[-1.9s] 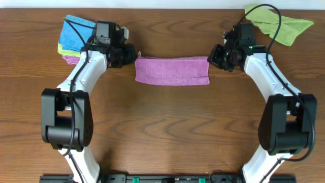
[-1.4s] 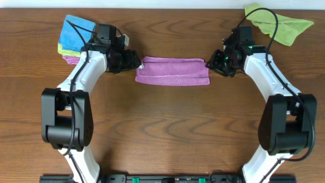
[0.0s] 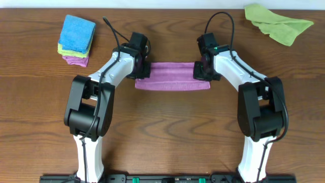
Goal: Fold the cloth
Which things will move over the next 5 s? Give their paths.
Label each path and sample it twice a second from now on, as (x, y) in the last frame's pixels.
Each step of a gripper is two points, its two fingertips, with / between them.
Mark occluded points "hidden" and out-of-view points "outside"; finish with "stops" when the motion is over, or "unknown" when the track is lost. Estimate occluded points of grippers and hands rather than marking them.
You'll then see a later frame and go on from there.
purple cloth: (173, 77) (172, 84) (172, 84) (172, 84) (172, 86) (194, 82) (199, 82) (194, 83) (193, 82) (192, 82) (190, 83)
robot's left gripper: (144, 75)/(144, 75) (143, 81)/(144, 81) (144, 81)/(144, 81) (144, 81)/(144, 81) (144, 81)/(144, 81) (140, 63)/(140, 63) (128, 68)/(129, 68) (127, 71)/(127, 71) (124, 62)/(142, 64) (153, 78)/(171, 80) (168, 87)/(183, 88)
robot's right gripper: (203, 78)/(203, 78) (201, 82)/(204, 82) (220, 65)/(239, 71) (198, 75)/(211, 82) (194, 83)/(198, 86) (227, 74)/(227, 74) (197, 73)/(197, 73) (179, 80)/(188, 79) (184, 67)/(184, 67) (217, 68)/(217, 68) (217, 81)/(217, 81)

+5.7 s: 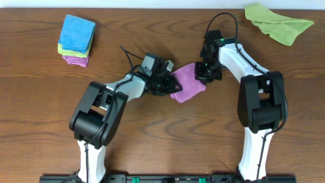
purple cloth: (187, 83) (164, 57) (89, 10) (75, 18) (75, 22) (74, 24) (77, 28) (75, 31) stops
robot's left gripper: (178, 90)/(182, 89) (159, 51)/(159, 51) (72, 15)/(73, 15) (79, 20)/(79, 20) (76, 23)/(76, 23) (78, 27)/(78, 26) (68, 43)/(73, 30) (71, 54)/(73, 39) (52, 66)/(57, 49) (65, 78)/(91, 75) (90, 122)/(117, 130)
robot's right gripper: (200, 82)/(200, 82) (220, 82)/(220, 82) (221, 78)/(221, 78) (213, 83)/(213, 83) (211, 83)/(211, 83) (208, 83)/(208, 83) (207, 83)/(207, 83) (205, 84)/(205, 84) (203, 86)/(203, 86) (229, 78)/(229, 78) (253, 140)/(264, 138)

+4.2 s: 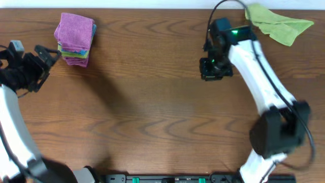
robot's left gripper: (48, 71)/(61, 55) (80, 102)/(110, 109) (92, 123)/(118, 130) (92, 123)/(118, 130) (78, 112)/(107, 117) (84, 116)/(110, 119) (88, 119)/(113, 122) stops
robot's right gripper: (207, 78)/(207, 78) (247, 100)/(247, 100) (243, 147)/(276, 140) (242, 153)/(275, 145) (242, 153)/(275, 146) (242, 153)/(274, 146) (242, 153)/(274, 146) (242, 153)/(274, 146) (243, 152)/(276, 145) (250, 123)/(283, 126) (231, 124)/(259, 125)

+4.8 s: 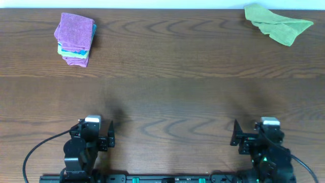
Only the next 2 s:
robot's right gripper: (236, 121)/(265, 122) (227, 128)/(254, 128) stops

